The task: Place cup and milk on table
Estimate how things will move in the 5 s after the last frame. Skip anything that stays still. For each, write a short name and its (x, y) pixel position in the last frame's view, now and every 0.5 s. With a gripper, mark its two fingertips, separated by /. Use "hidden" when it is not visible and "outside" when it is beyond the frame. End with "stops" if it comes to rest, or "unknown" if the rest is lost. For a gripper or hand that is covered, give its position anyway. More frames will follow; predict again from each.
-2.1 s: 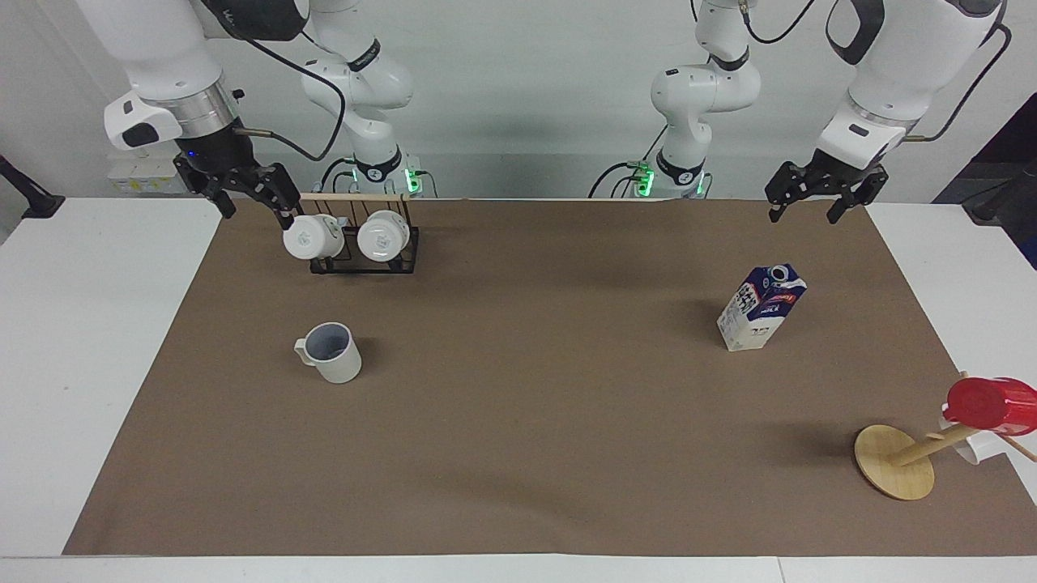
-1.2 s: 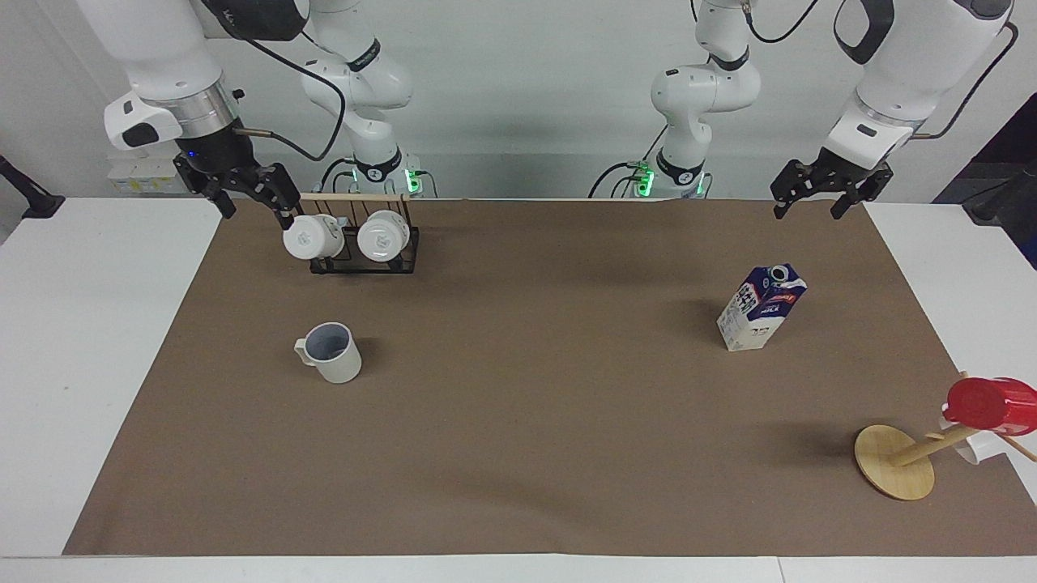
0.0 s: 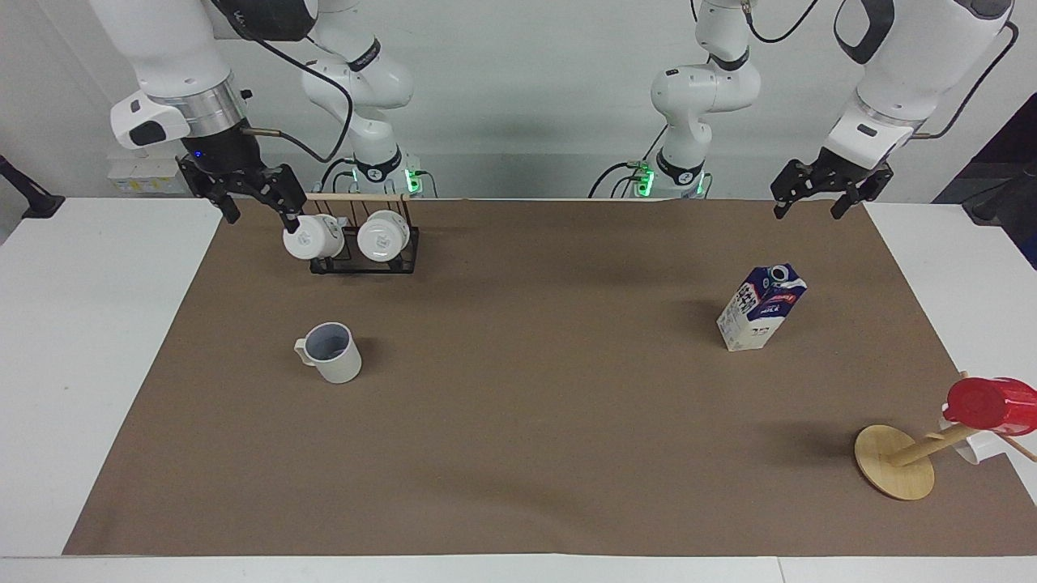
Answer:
robot's right gripper: (238, 221)/(293, 230) (237, 223)/(292, 232) (236, 224)/(291, 233) (234, 229)/(289, 237) (234, 239)/(290, 247) (257, 287)/(312, 295) (301, 323)/(353, 328) (319, 336)/(367, 341) (329, 339)/(375, 343) (333, 341)/(376, 344) (345, 349)/(367, 351)

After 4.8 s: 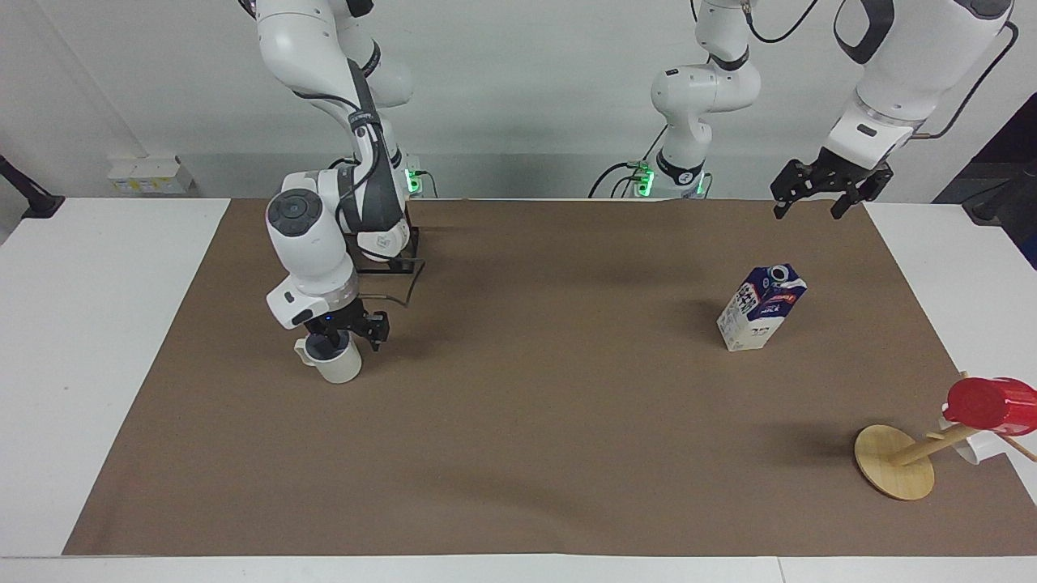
white mug: (330, 353) (333, 352) (347, 345) (411, 331) (482, 330) (508, 332) stops
blue and white milk carton: (760, 308) (760, 308) (760, 308) (760, 308) (760, 308) (760, 308) (760, 308) (759, 308) (753, 311) (676, 310) (610, 319)
robot's left gripper: (780, 215)/(834, 214) (781, 215)/(834, 214) (781, 215)/(834, 214) (780, 215)/(834, 214) (762, 249)/(812, 247) (751, 278)/(798, 277) (755, 286)/(797, 284) (762, 289)/(789, 288) (764, 288)/(789, 286) (673, 285)/(698, 283) (609, 292)/(634, 290)
robot's right gripper: (342, 347)/(372, 349) (353, 351)/(355, 351) (354, 342)/(356, 342) (435, 323)/(437, 323) (514, 326)/(516, 326) (530, 330)/(532, 330) (529, 332)/(531, 332) (515, 331)/(540, 332) (477, 316)/(526, 319) (347, 289)/(400, 300) (246, 241)/(300, 252)

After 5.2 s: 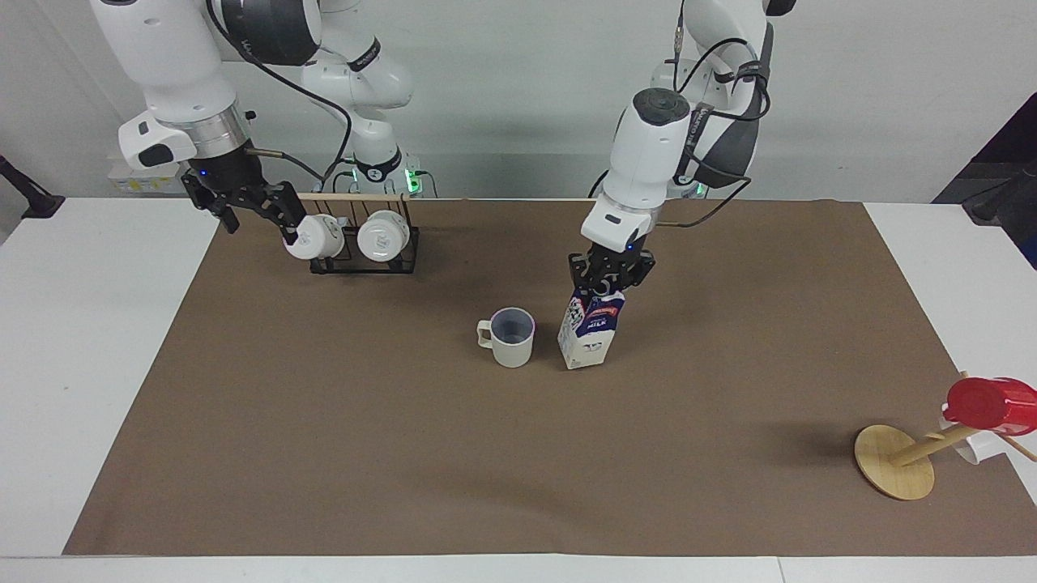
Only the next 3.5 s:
robot's left gripper: (588, 304)/(613, 302) (573, 302)/(598, 300) (577, 302)/(603, 299) (569, 298)/(617, 294) (630, 267)/(682, 264) (721, 244)/(774, 244) (748, 224)/(801, 226) (749, 224)/(802, 226)
robot's right gripper: (236, 233)/(291, 243) (240, 212)/(294, 222) stops

